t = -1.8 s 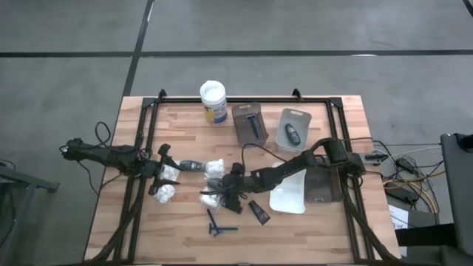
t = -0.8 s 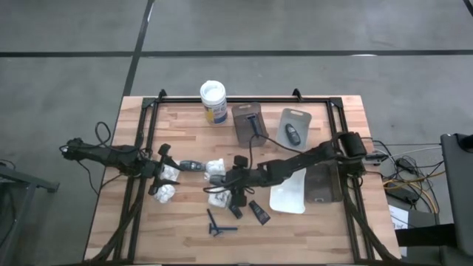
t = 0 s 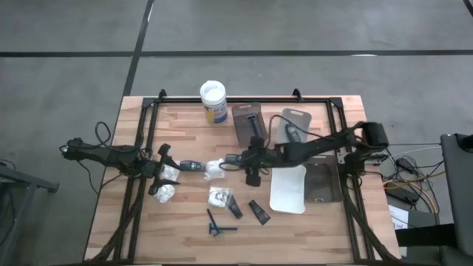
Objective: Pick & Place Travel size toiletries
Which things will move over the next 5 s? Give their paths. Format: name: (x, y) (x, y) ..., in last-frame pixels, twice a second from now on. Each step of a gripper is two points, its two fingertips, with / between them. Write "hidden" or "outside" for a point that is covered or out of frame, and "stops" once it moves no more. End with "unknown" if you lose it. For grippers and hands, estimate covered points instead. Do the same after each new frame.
small gray bottle: (236, 160) hidden hidden hidden hidden hidden hidden (297, 127) stops
robot's right gripper: (240, 166)/(241, 157) (260, 152)/(263, 144) (278, 139)/(283, 133) (283, 133)/(289, 128) (289, 133)/(296, 130) (293, 135)/(301, 132) (293, 136)/(301, 132) (290, 137)/(302, 132) (288, 136)/(298, 129) (284, 145)/(292, 136) (276, 169)/(282, 158)

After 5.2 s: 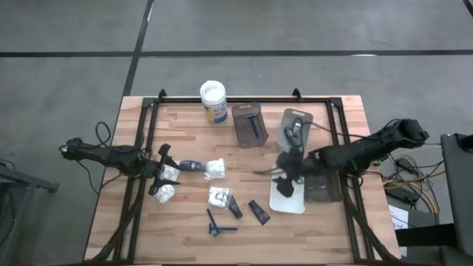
robot's right gripper: (272, 181)/(277, 169) (263, 204)/(265, 189) (269, 213)/(269, 197) (270, 212)/(269, 197) (263, 218)/(261, 205) (258, 219)/(257, 204) (258, 215)/(260, 198) (258, 213)/(259, 201) (259, 208)/(259, 206) stops

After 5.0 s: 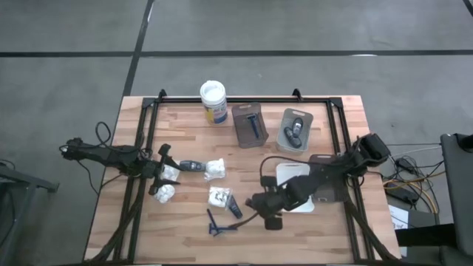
dark navy tube: (257, 209) (252, 202) (249, 187) (242, 171) (234, 153) (226, 135) (219, 126) (214, 122) (211, 120) stops
robot's left gripper: (185, 172)/(181, 184) (185, 172)/(181, 184) (186, 170)/(182, 182) (186, 170)/(182, 182) (181, 174)/(176, 187) (181, 153)/(179, 166) (185, 138)/(188, 149) (197, 127)/(204, 137) (205, 122)/(213, 131) (206, 120)/(214, 128) (210, 121)/(213, 124)
robot's right gripper: (260, 206)/(260, 206) (255, 199)/(255, 199) (252, 184)/(252, 184) (244, 169)/(244, 169) (237, 150)/(237, 150) (227, 130)/(227, 130) (221, 124)/(221, 124) (215, 119)/(215, 119) stops

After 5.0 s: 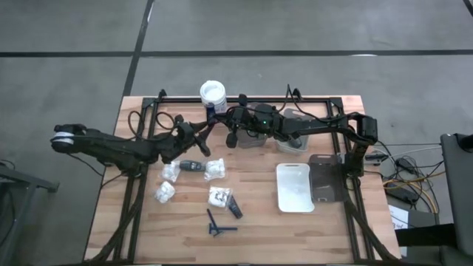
dark navy tube: (211, 116) (209, 123) (208, 131) (212, 140) (217, 144) (221, 144) (220, 142) (219, 140) (218, 138) (218, 143) (226, 155)
robot's left gripper: (210, 121)/(213, 124) (209, 126)/(209, 126) (195, 140)/(195, 140) (199, 150)/(199, 150) (207, 148)/(207, 148) (208, 147)/(208, 148) (207, 143)/(209, 147) (198, 134)/(201, 142) (198, 137)/(201, 143) stops
robot's right gripper: (215, 116)/(215, 115) (216, 121)/(217, 120) (222, 137)/(224, 129) (218, 147)/(218, 132) (221, 149)/(221, 136) (221, 146)/(221, 140) (222, 145)/(222, 139) (226, 144)/(225, 138) (222, 140)/(222, 135) (217, 141)/(217, 136) (220, 142)/(220, 141)

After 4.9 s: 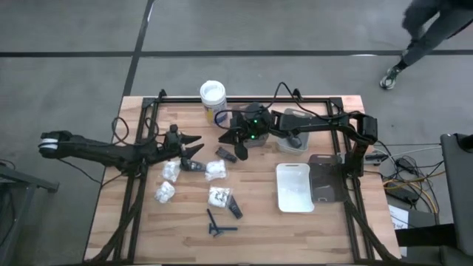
robot's right gripper: (219, 141)/(219, 140) (221, 143)/(221, 141) (222, 145)/(223, 136) (222, 150)/(225, 141) (224, 156)/(227, 148) (227, 152)/(229, 144) (228, 157)/(228, 149) (226, 159)/(227, 149) (230, 166)/(231, 154) (233, 163)/(234, 158) (238, 165)/(238, 161)

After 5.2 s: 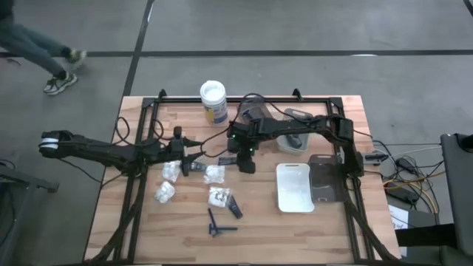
dark navy tube: (229, 161) (231, 156) (232, 150) (238, 152) (244, 154) (251, 156) (269, 167) (279, 174) (281, 178) (292, 185) (292, 185)
robot's left gripper: (204, 143)/(206, 151) (207, 149)/(208, 158) (223, 144)/(223, 153) (232, 148)/(232, 151) (231, 151)/(231, 152) (244, 155)/(244, 155) (264, 163)/(264, 164) (275, 173)/(274, 174) (275, 172)/(274, 175) (272, 170)/(270, 174) (252, 160)/(252, 164)
robot's right gripper: (238, 165)/(237, 161) (243, 159)/(242, 154) (243, 157)/(242, 151) (244, 157)/(243, 152) (248, 152)/(246, 145) (264, 147)/(261, 138) (274, 127)/(273, 121) (275, 121)/(275, 119) (276, 127)/(276, 125) stops

